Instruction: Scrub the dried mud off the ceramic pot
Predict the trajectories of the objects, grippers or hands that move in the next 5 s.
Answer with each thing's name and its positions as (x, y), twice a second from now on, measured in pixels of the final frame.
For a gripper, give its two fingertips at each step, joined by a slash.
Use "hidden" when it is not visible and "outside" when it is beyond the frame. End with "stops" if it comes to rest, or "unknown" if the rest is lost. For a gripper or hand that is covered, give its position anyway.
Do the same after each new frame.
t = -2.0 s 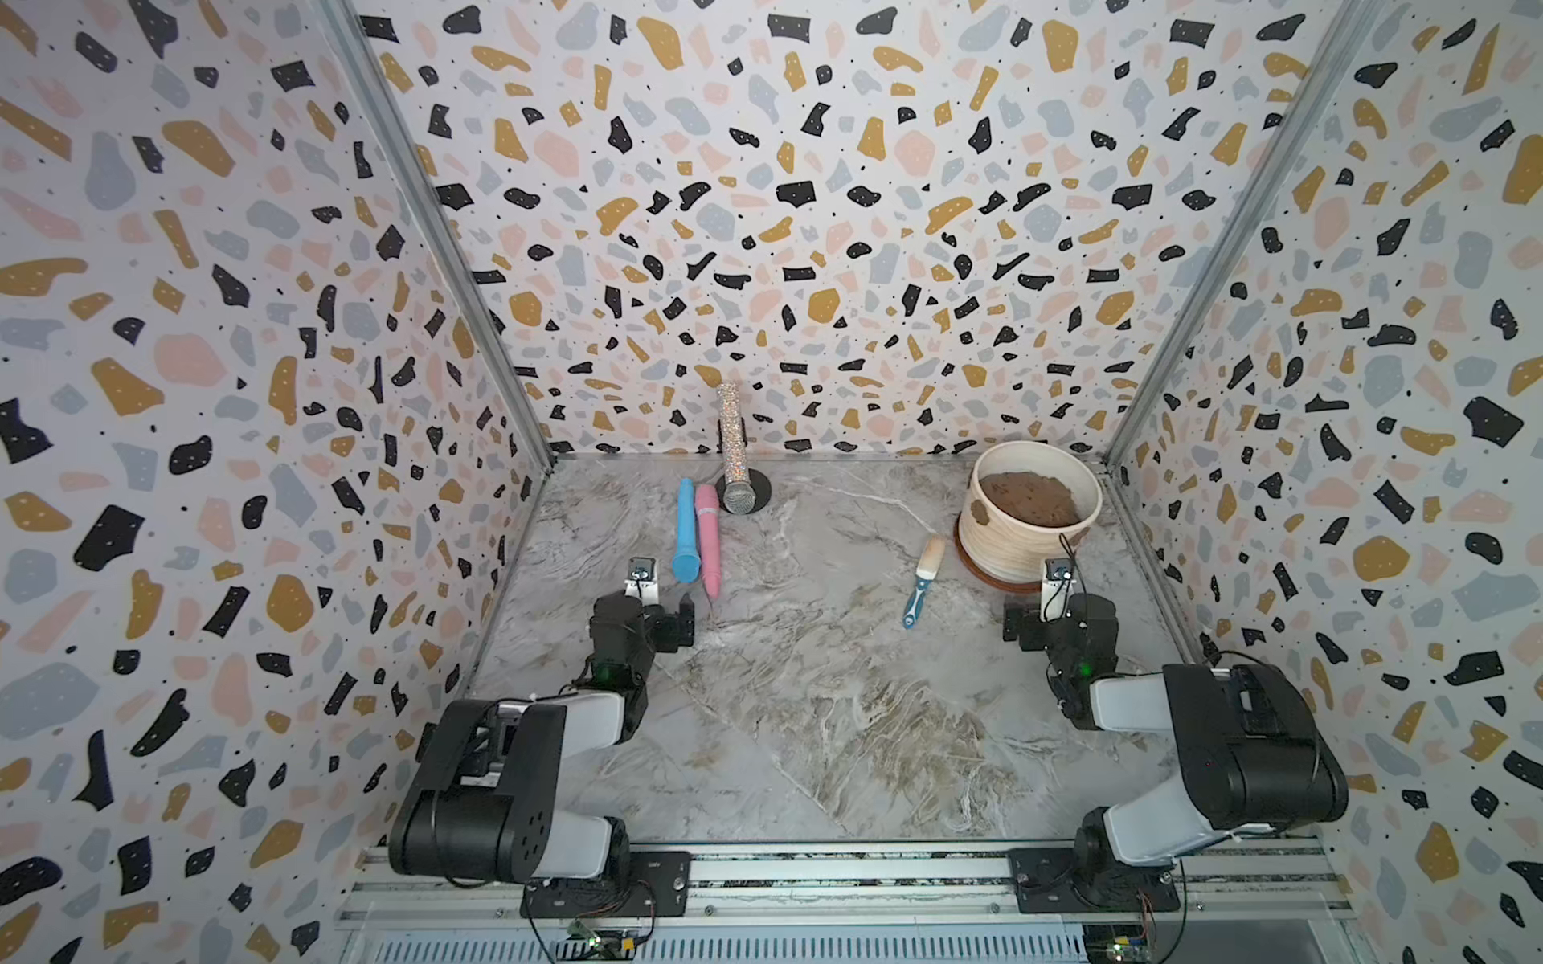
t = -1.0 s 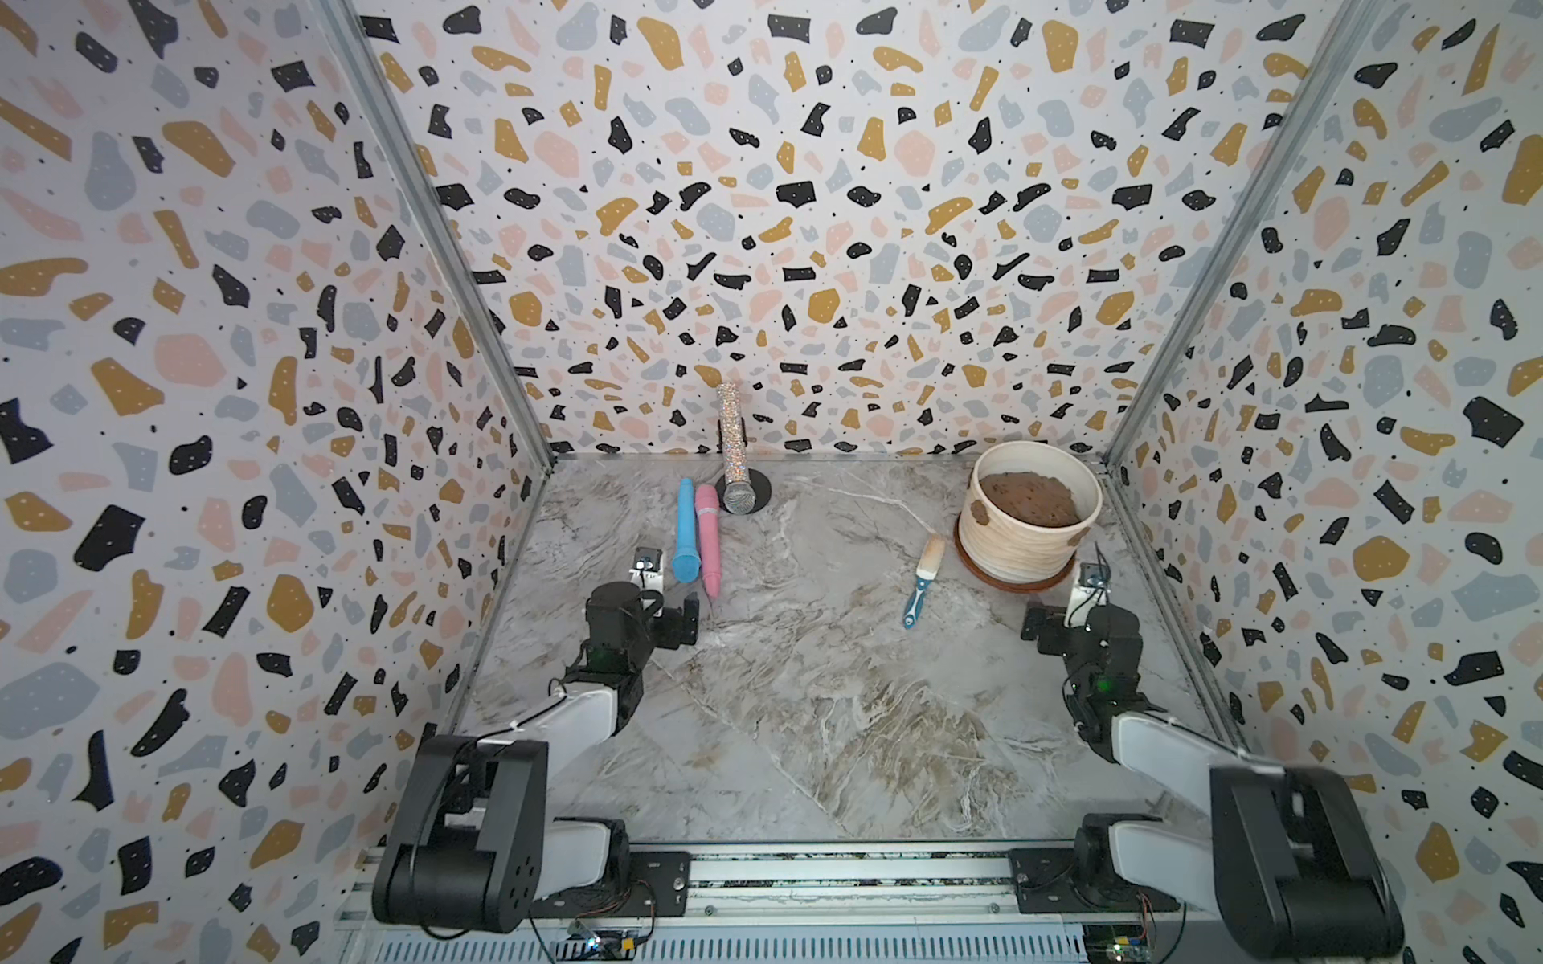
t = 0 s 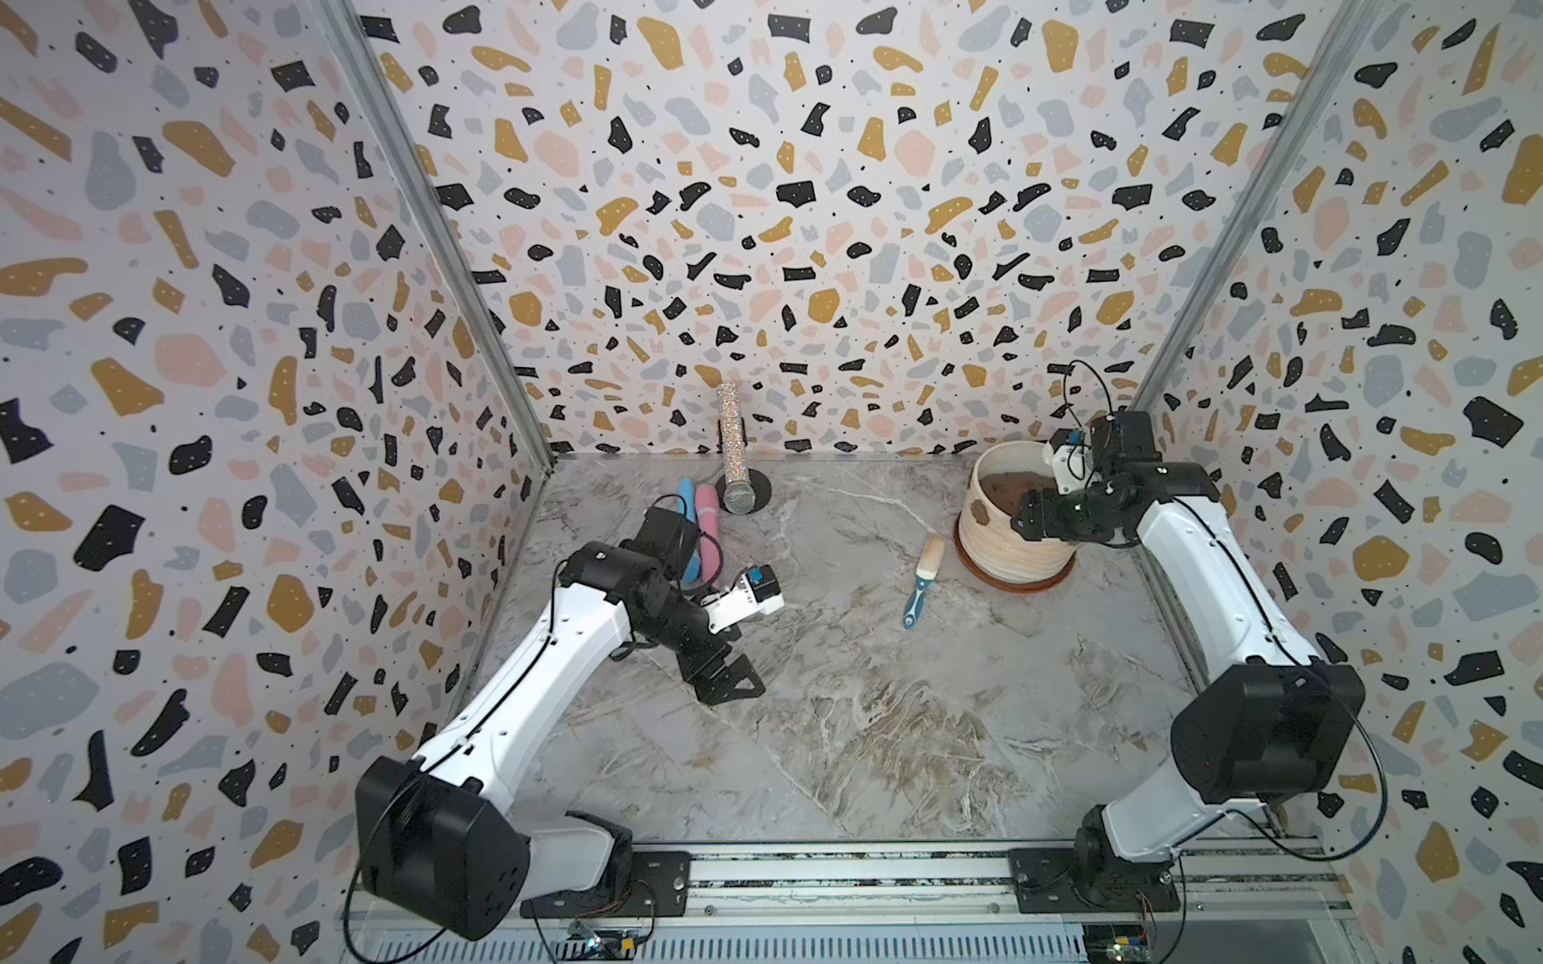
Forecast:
cream ceramic pot with soil: (1027, 511) (1027, 511) (1023, 513) (1000, 525) (906, 546) (838, 574) stops
terracotta saucer: (1015, 549) (1015, 549) (1011, 551) (993, 562) (904, 585) (838, 613) stops
blue-handled scrub brush: (923, 581) (923, 581) (922, 581) (916, 581) (841, 602) (773, 632) stops
ragged mud patch: (979, 511) (979, 511) (975, 514) (955, 530) (876, 572) (821, 613) stops
left gripper: (764, 689)/(743, 694) (757, 699)/(735, 706) (757, 701)/(735, 709) (757, 701)/(735, 709) (727, 690)/(707, 699) (704, 691)/(683, 701) (702, 682)/(682, 695) (669, 642)/(660, 668) (637, 603)/(639, 641) stops
right gripper: (1017, 501)/(1015, 525) (1013, 516)/(1023, 537) (1011, 519)/(1024, 537) (993, 535)/(1008, 549) (920, 566)/(934, 576) (863, 599)/(878, 607) (856, 627)/(877, 629) (834, 651)/(852, 668) (813, 675)/(827, 706) (757, 690)/(777, 721) (746, 689)/(765, 717)

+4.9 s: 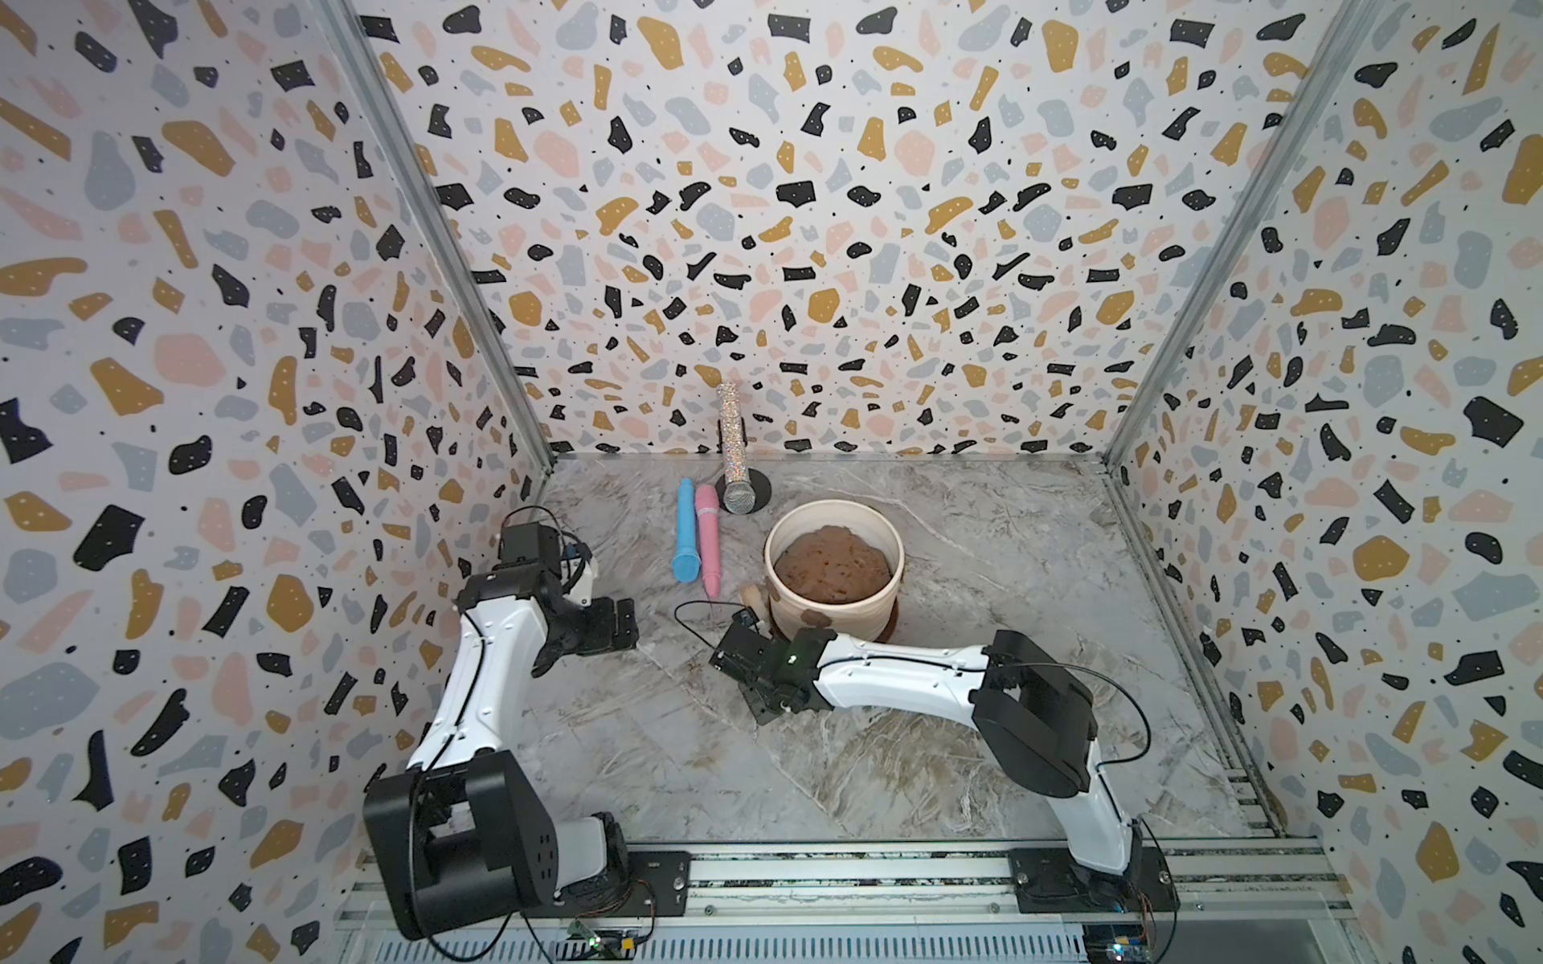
blue-handled scrub brush: (764, 636) (767, 641) hidden hidden (740, 706) (705, 706) (720, 689) (741, 640) (716, 625) (704, 626) (704, 624)
left gripper: (634, 602)/(636, 643) (629, 602)/(632, 646) (629, 602)/(632, 646) (631, 602)/(634, 645) (633, 602)/(638, 644) (638, 602)/(643, 642) (654, 591)/(661, 616) (683, 582)/(689, 600) stops
right gripper: (745, 692)/(764, 721) (750, 677)/(767, 704) (739, 684)/(760, 707) (731, 700)/(755, 721) (722, 721)/(751, 741) (713, 718)/(736, 737) (740, 704)/(756, 727) (767, 672)/(779, 696) (729, 640)/(734, 659) (709, 637)/(713, 656) (730, 639)/(726, 677)

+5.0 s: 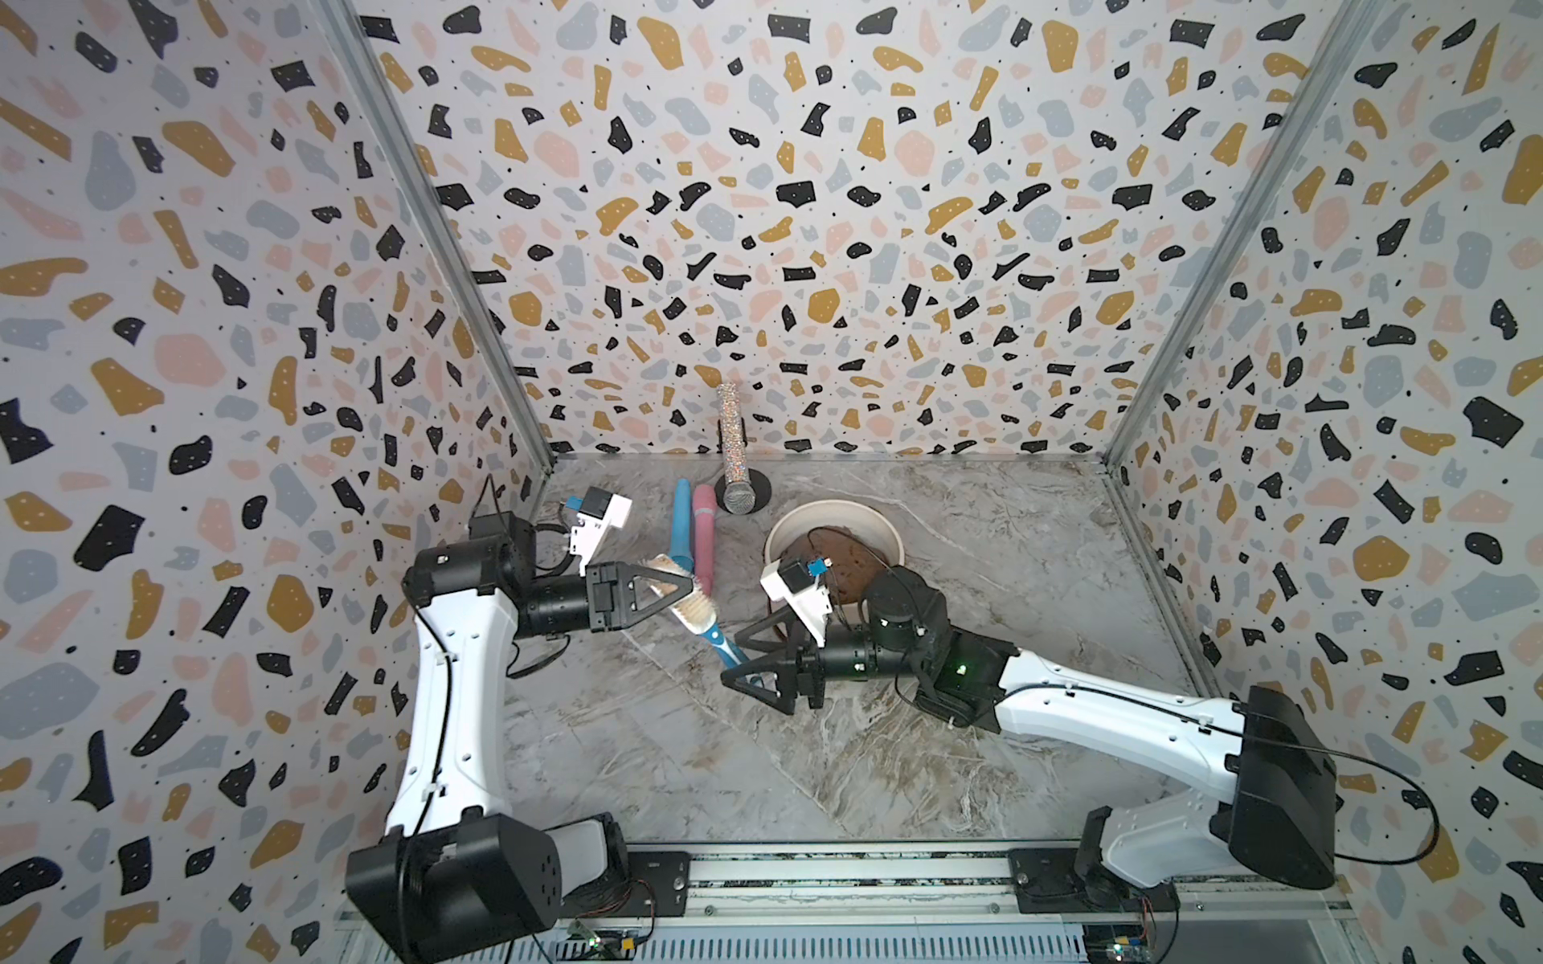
blue-handled scrub brush: (704, 624) (697, 619) (726, 595) (721, 604) (717, 612) (721, 616) (732, 626) (739, 640) (740, 643) (750, 642) (839, 645)
left gripper: (690, 576)/(692, 590) (682, 571)/(685, 586) (692, 559)/(692, 574) (693, 560)/(692, 576) (694, 561)/(692, 578) (701, 562)/(701, 577) (720, 577)/(720, 592) (729, 592)/(729, 607) (730, 595)/(730, 610) (734, 593)/(734, 608) (724, 601)/(724, 617)
right gripper: (730, 639)/(726, 677) (692, 631)/(694, 643) (718, 607)/(721, 622) (722, 624)/(729, 643) (725, 641)/(738, 664) (720, 667)/(738, 691) (766, 647)/(773, 667) (754, 638)/(754, 654) (743, 644)/(743, 657) (750, 650)/(750, 662) (845, 649)/(848, 665)

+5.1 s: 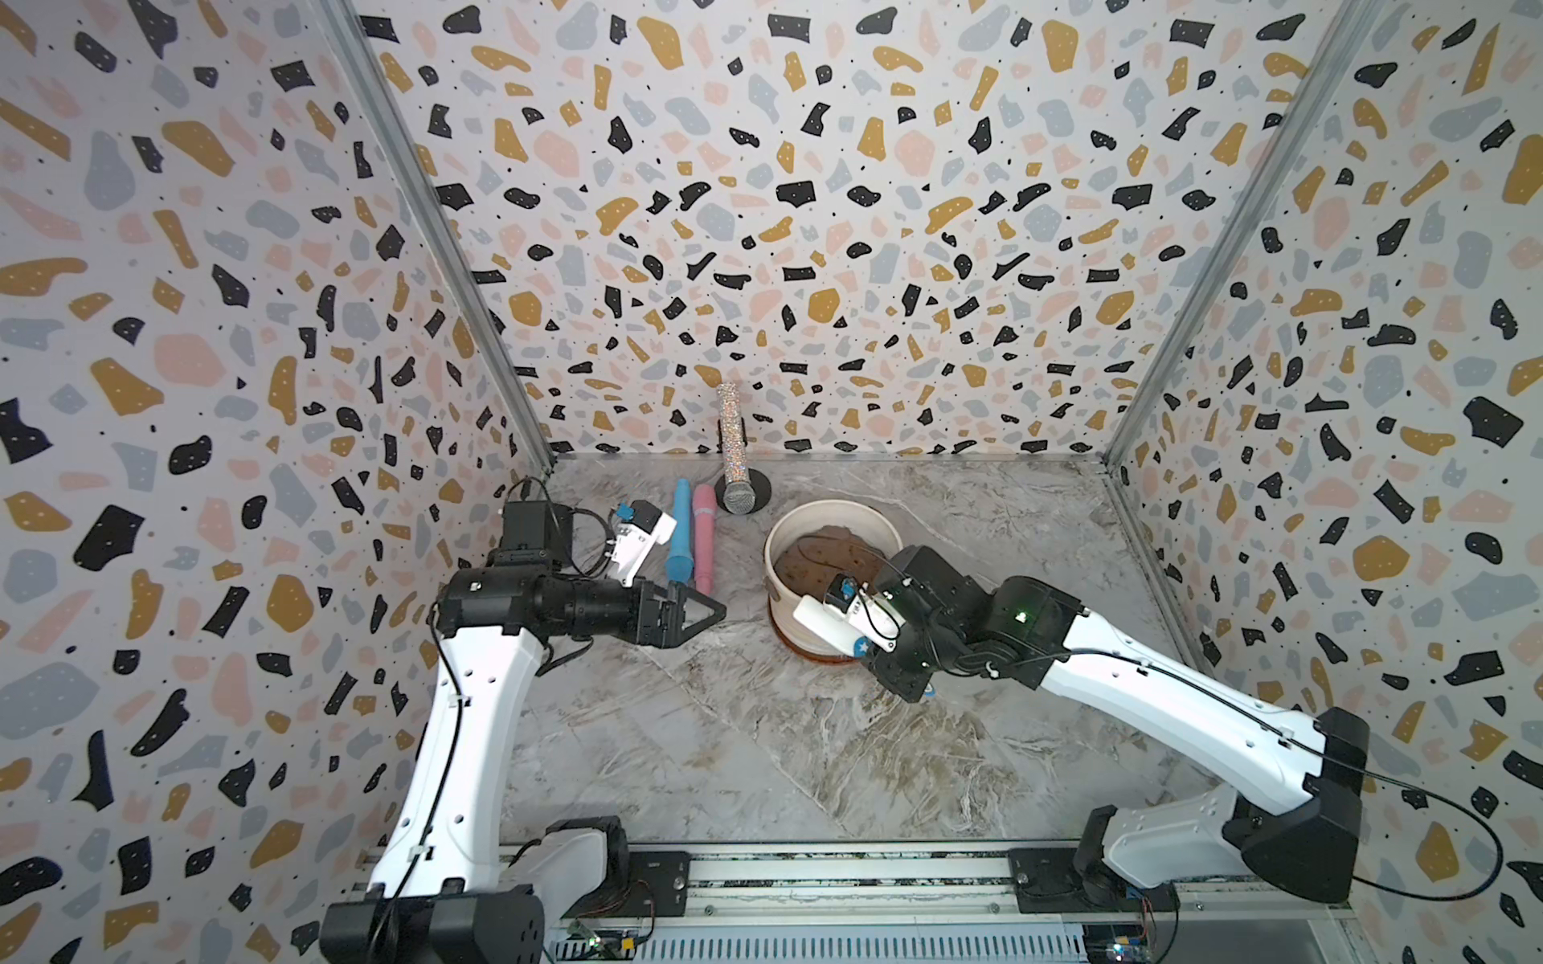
blue-handled scrub brush: (861, 646) (858, 658) (848, 645) (841, 648) (860, 628) (929, 588) (911, 590) stops
ragged mud patch: hidden (815, 619) hidden hidden (813, 696) stops
left gripper: (721, 602)/(721, 619) (663, 598)/(663, 634) (660, 602)/(660, 638) (660, 606)/(660, 641) (674, 610)/(671, 640) (752, 612)/(734, 630) (782, 623)/(762, 640) (779, 635)/(760, 652) (779, 640)/(760, 656) stops
right gripper: (868, 648)/(873, 665) (856, 656)/(863, 675) (839, 644)/(845, 664) (841, 651)/(846, 671) (877, 643)/(877, 664) (923, 589)/(923, 604) (908, 590)/(908, 602) (922, 584)/(922, 596) (918, 574)/(918, 586) stops

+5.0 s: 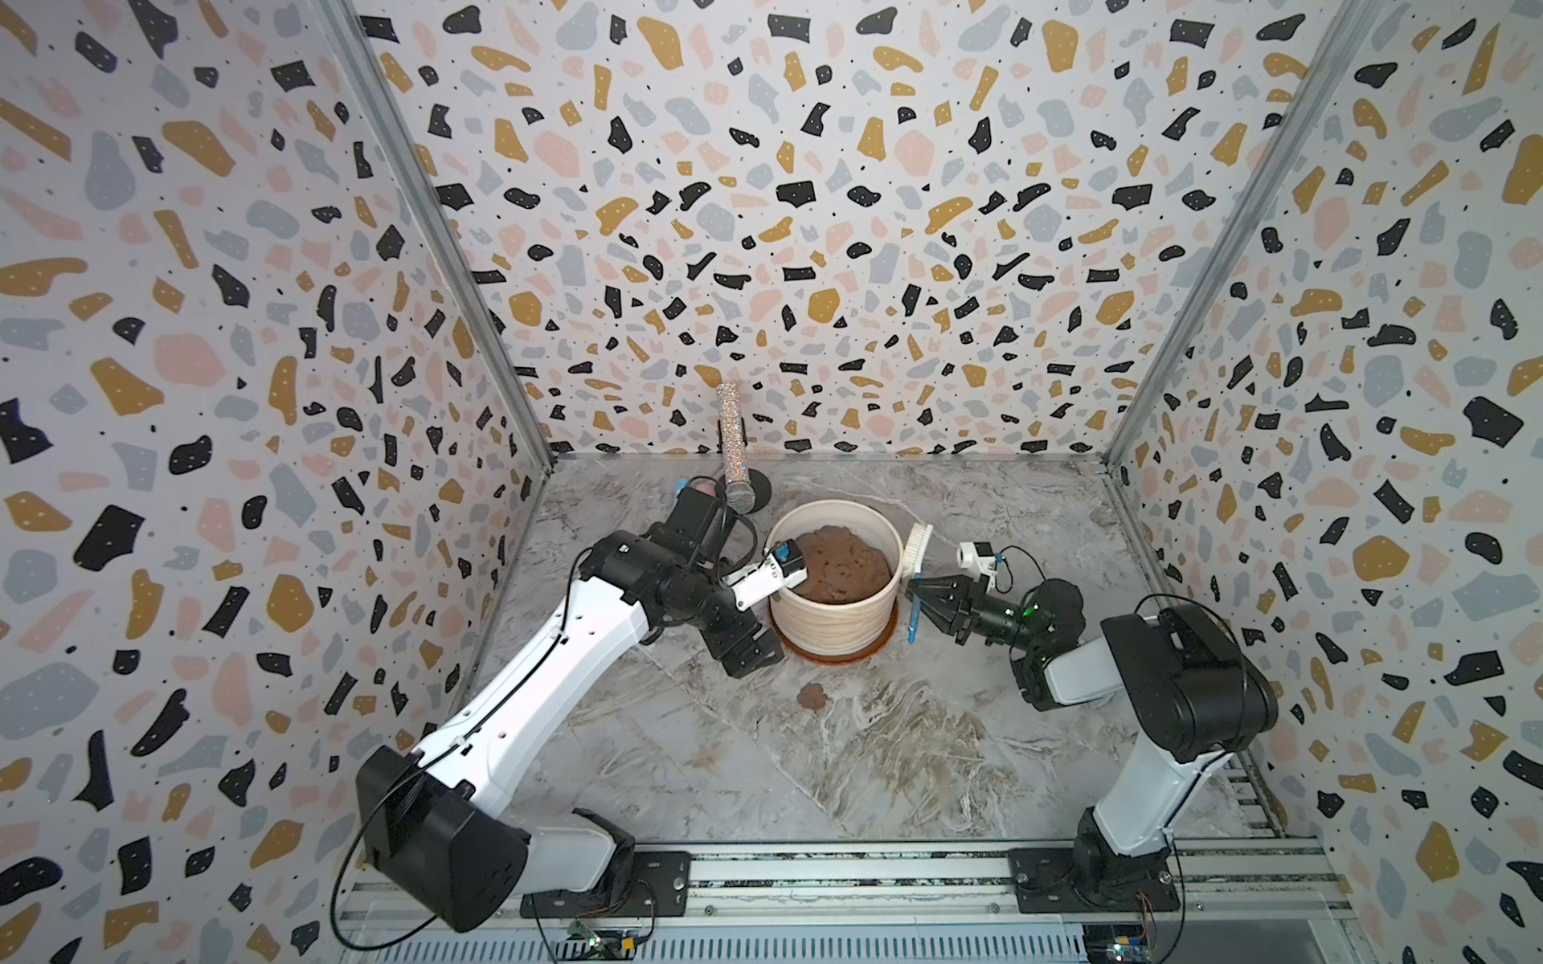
blue-handled scrub brush: (914, 581) (909, 617) (931, 622) (974, 635) (993, 654) (1001, 653) (1027, 645) (1012, 649) (949, 653) (913, 641) (916, 635)
round mud patch: hidden hidden hidden hidden hidden hidden (820, 622) (841, 618) (855, 615) (849, 632) (843, 670)
left gripper: (784, 651)/(764, 665) (784, 651)/(764, 665) (786, 656)/(767, 668) (826, 633)/(802, 643) (844, 619)/(820, 624) (870, 614)/(848, 620) (912, 613)/(894, 621) (926, 579)/(912, 587) (892, 526)/(880, 538) (799, 536)/(785, 560) (784, 585)/(766, 605)
right gripper: (909, 581)/(909, 593) (904, 617)/(904, 629) (923, 622)/(926, 634) (964, 634)/(967, 646) (984, 654)/(986, 666) (994, 653)/(997, 666) (1018, 647)/(1023, 662) (1004, 653)/(1006, 667) (954, 661)/(949, 675) (931, 651)/(924, 666) (933, 647)/(925, 661)

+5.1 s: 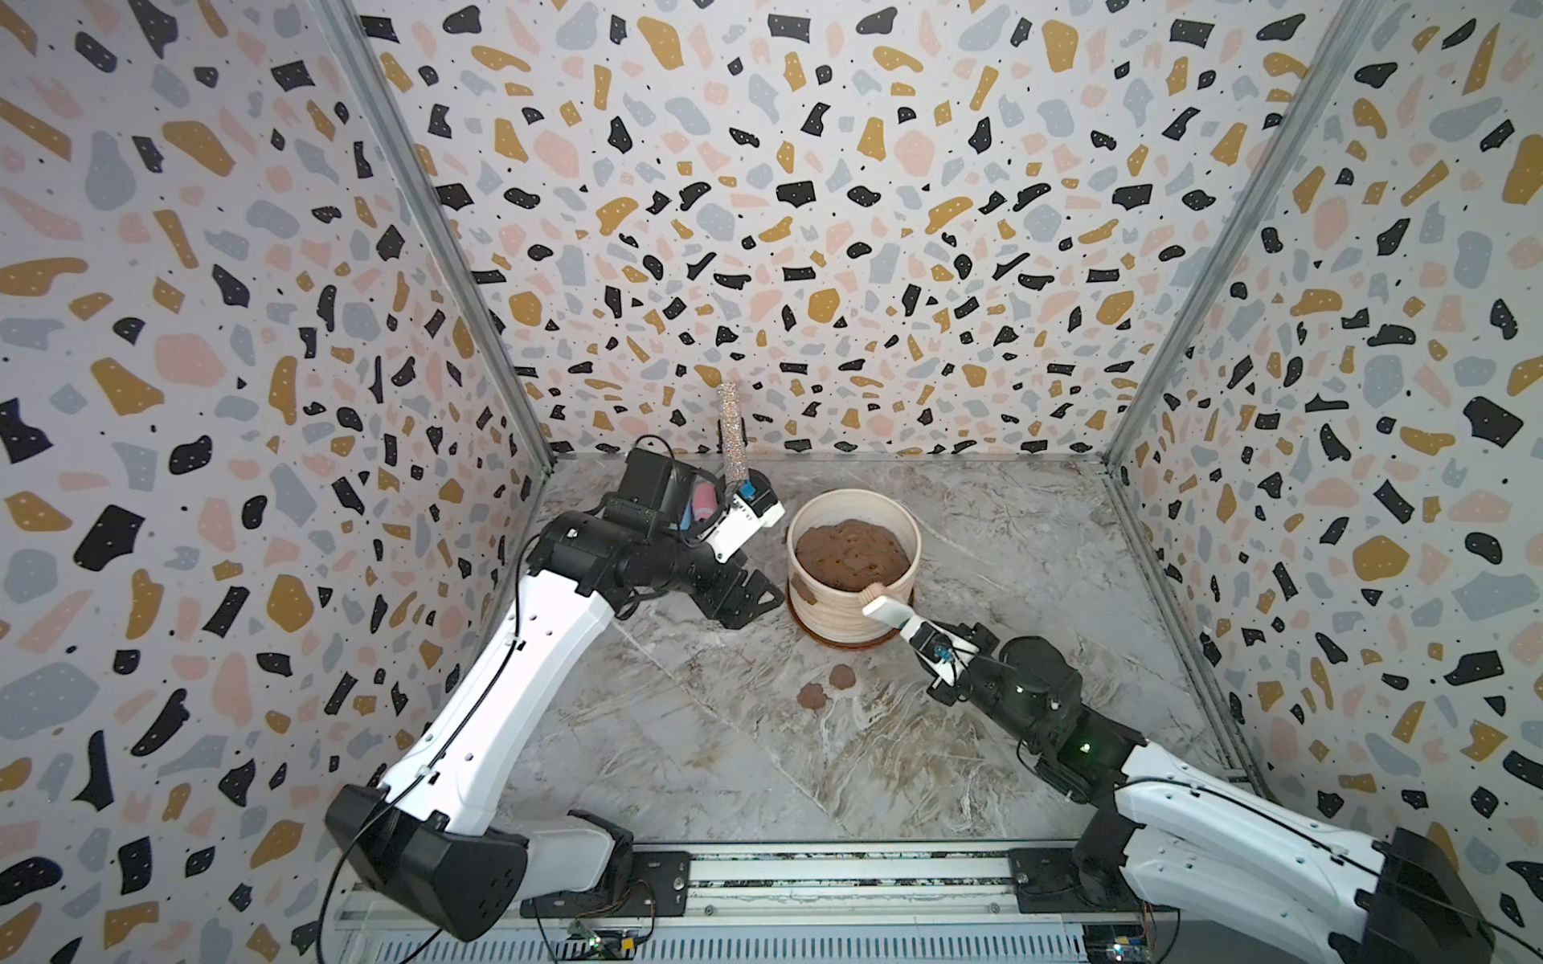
blue-handled scrub brush: (916, 634) (994, 611) (998, 622) (996, 626) (1000, 625) (999, 626) (947, 621) (926, 630) (904, 642) (905, 622) (885, 612)
oblong mud patch: hidden hidden hidden hidden (832, 614) (870, 613) (879, 613) (878, 629) (882, 684) stops
left gripper: (781, 595)/(762, 615) (838, 611)/(815, 616) (855, 602)/(831, 604) (866, 608)/(843, 612) (899, 599)/(880, 608) (935, 568)/(922, 581) (893, 519)/(878, 541) (802, 547)/(787, 574) (788, 584)/(772, 609) (830, 610)/(814, 626) (853, 610)/(841, 624)
right gripper: (933, 646)/(926, 660) (988, 621)/(987, 636) (987, 627)/(987, 641) (984, 630)/(984, 643) (991, 631)/(990, 644) (999, 637)/(995, 651) (961, 634)/(954, 646) (940, 638)/(935, 652) (926, 652)/(921, 666) (918, 639)/(913, 653) (880, 624)/(880, 639)

